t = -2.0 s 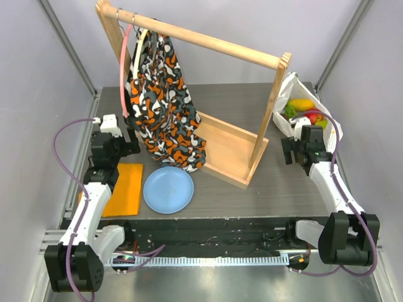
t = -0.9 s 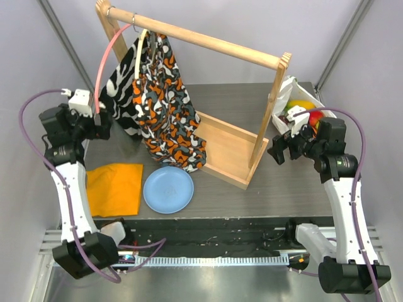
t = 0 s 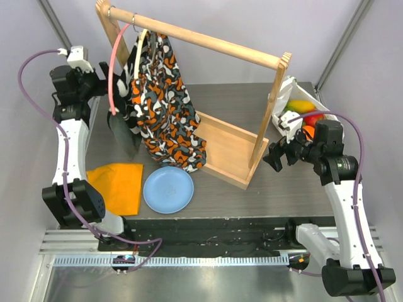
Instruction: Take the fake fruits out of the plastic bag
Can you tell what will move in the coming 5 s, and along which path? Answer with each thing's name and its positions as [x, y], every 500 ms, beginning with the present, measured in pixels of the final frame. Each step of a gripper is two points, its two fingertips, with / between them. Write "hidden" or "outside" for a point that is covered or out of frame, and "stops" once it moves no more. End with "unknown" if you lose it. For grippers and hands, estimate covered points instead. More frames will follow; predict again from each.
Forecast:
wooden clothes rack: [199, 104] [184, 96] [170, 88] [153, 79] stops
orange camouflage garment on cream hanger: [166, 107] [157, 105] [148, 103] [140, 100] stops
zebra garment on pink hanger: [127, 93] [120, 90] [113, 86] [107, 83] stops
blue plate: [168, 190] [168, 190] [168, 190] [168, 190] [168, 190] [168, 190] [169, 189] [188, 187] [207, 187] stops
robot's left gripper: [98, 79]/[119, 77] [116, 49]/[138, 54] [88, 52]/[111, 49] [60, 52]/[85, 45] [59, 73]/[84, 63] [95, 155]/[115, 141] [119, 173]/[134, 160] [130, 178]/[143, 167] [144, 178]/[158, 172] [203, 142]/[214, 158] [253, 92]/[271, 111]
robot's right gripper: [264, 157]/[280, 142] [256, 151]/[271, 134] [238, 117]/[254, 104] [222, 94]/[237, 83] [231, 124]/[247, 111] [209, 167]/[211, 158] [190, 185]/[191, 182] [210, 188]/[210, 185] [230, 189]/[231, 187] [262, 131]/[285, 116] [310, 126]/[343, 124]

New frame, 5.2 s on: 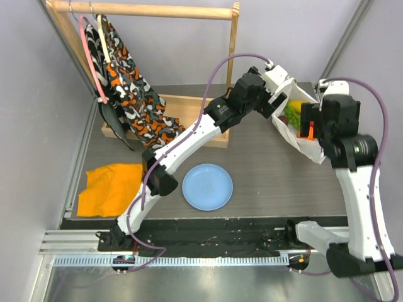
white plastic bag: [305, 120] [305, 120] [301, 120] [289, 126] [274, 141] [273, 140] [272, 140] stops
fake orange: [307, 133] [307, 133] [306, 133] [299, 138] [282, 150] [282, 150] [281, 150] hidden [279, 148] stops
red apple: hidden [314, 118] [309, 119] [295, 126] [278, 138] [276, 138] [275, 138] hidden [274, 137] hidden hidden
green pear: hidden [322, 126] [319, 126] [308, 129] [292, 137] hidden hidden [290, 137] hidden hidden hidden
yellow mango: [301, 106] [301, 106] [295, 108] [286, 111] hidden hidden hidden hidden hidden hidden hidden
green grapes: [293, 116] [293, 116] [286, 114] [273, 120] [268, 147] [266, 146] [264, 144] stops
dark purple fruit: [283, 120] [283, 120] [283, 120] hidden [261, 150] stops
robot's left gripper: [256, 85]/[275, 101] [258, 79]/[273, 88] [270, 93]/[270, 93] [250, 92]/[250, 92] [243, 136]/[244, 136] [238, 129]/[238, 130] [238, 127]/[238, 127] [233, 122]/[233, 122] stops
robot's right gripper: [310, 125]/[342, 125] [330, 143]/[360, 150] [336, 147]/[339, 148] [339, 139]/[339, 139] [341, 115]/[365, 107] [286, 134]/[289, 131] [275, 147]/[276, 146] [280, 175]/[281, 174] [273, 146]/[274, 145] [277, 164]/[278, 163] [273, 156]/[287, 149]

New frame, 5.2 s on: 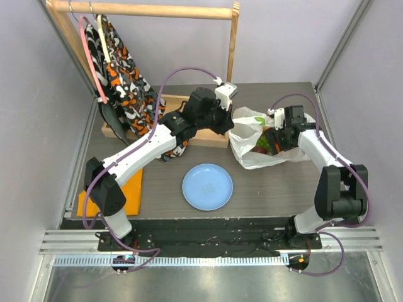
white plastic bag: [269, 138] [269, 137] [269, 136] [272, 132] [276, 131] stops
fake orange: [278, 145] [278, 144] [278, 142] [279, 136] [227, 152] [208, 163] [199, 171] [194, 174] stops
robot's left gripper: [233, 125]/[233, 125] [232, 128]/[232, 128] [233, 128]/[233, 128] [232, 108]/[244, 116] [198, 90]/[217, 107] [148, 86]/[172, 102] [143, 94]/[167, 109] [151, 94]/[173, 108] [165, 84]/[185, 98] [175, 86]/[193, 99] [190, 96]/[205, 111]
robot's right gripper: [273, 152]/[290, 146] [275, 149]/[291, 143] [275, 145]/[288, 140] [278, 136]/[292, 127] [233, 152]/[237, 133] [203, 179]/[201, 163] [198, 178]/[196, 163] [191, 178]/[189, 157] [241, 149]/[249, 128] [267, 152]/[274, 141] [278, 119]/[289, 104]

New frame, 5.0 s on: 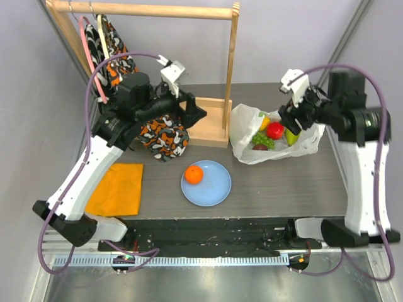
white plastic bag: [276, 134] [274, 134] [270, 130] [267, 129] [268, 128] [272, 127] stops
red apple: [275, 130] [275, 130] [275, 131] [276, 130] [280, 124] [279, 137] [251, 163] [223, 174] [218, 174] stops
green grapes: [263, 139] [263, 139] [263, 140] hidden [256, 135] [254, 135] [254, 135] [254, 135] [254, 135] [259, 137] [262, 139]
robot's left gripper: [192, 98]/[207, 113] [213, 117]/[225, 136] [206, 117]/[219, 136] [203, 115]/[217, 133] [202, 114]/[215, 132] [200, 113]/[214, 131] [182, 102]/[199, 120] [156, 98]/[175, 114] [162, 99]/[180, 114] [166, 95]/[184, 109] [168, 95]/[186, 109]
robot's right gripper: [280, 122]/[291, 107] [272, 146]/[285, 136] [263, 134]/[281, 128] [263, 128]/[281, 123] [266, 131]/[283, 125] [275, 128]/[295, 118] [236, 178]/[237, 156] [222, 178]/[217, 160] [219, 184]/[214, 163] [215, 179]/[216, 156] [224, 168]/[238, 163]

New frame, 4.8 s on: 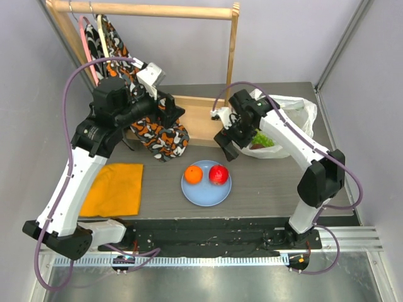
white plastic bag: [276, 126] [273, 128] [272, 131] [273, 131] [273, 129] [275, 127] [275, 126] [274, 127] [274, 127] [273, 129] [268, 133]
red apple: [218, 174] [218, 175] [217, 176] [215, 177] [216, 170] [213, 163] [207, 166] stops
robot's left gripper: [167, 95]/[185, 109] [168, 96]/[185, 110] [167, 97]/[185, 111] [165, 97]/[183, 111] [163, 98]/[181, 111] [163, 101]/[181, 114] [163, 103]/[181, 116] [162, 103]/[180, 115] [164, 103]/[182, 115] [170, 99]/[187, 110] [173, 99]/[189, 110]
robot's right gripper: [228, 161]/[240, 146] [220, 170]/[234, 171] [216, 172]/[231, 175] [209, 176]/[224, 178] [210, 165]/[222, 162] [209, 167]/[219, 156] [204, 170]/[213, 157] [204, 174]/[215, 159] [215, 160]/[226, 141] [269, 134]/[279, 128] [280, 169]/[289, 162]

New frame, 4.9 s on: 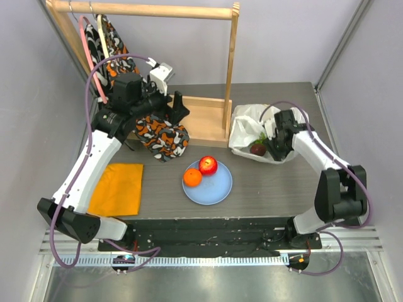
white plastic bag: [268, 133] [268, 133] [269, 131] [270, 131] [271, 129] stops
green pear: hidden hidden [293, 132] [294, 129] [290, 127] [277, 152] [250, 168] [226, 182] hidden [223, 185] [221, 186]
green grapes: [261, 140] [262, 139] [264, 140] [266, 138] [269, 138] hidden hidden hidden hidden hidden hidden
robot's left gripper: [172, 99]/[189, 111] [174, 100]/[190, 111] [174, 102]/[190, 113] [174, 107]/[190, 118] [173, 103]/[190, 114] [173, 98]/[190, 109] [163, 103]/[181, 116] [149, 104]/[169, 119] [145, 105]/[165, 119] [148, 106]/[168, 120] [193, 140]/[201, 162]
robot's right gripper: [276, 162]/[285, 156] [282, 142]/[294, 135] [287, 138]/[303, 131] [288, 133]/[302, 127] [284, 131]/[298, 123] [277, 158]/[284, 143] [240, 184]/[233, 169] [236, 181]/[226, 169] [240, 181]/[226, 165] [244, 177]/[230, 160] [294, 144]/[297, 121]

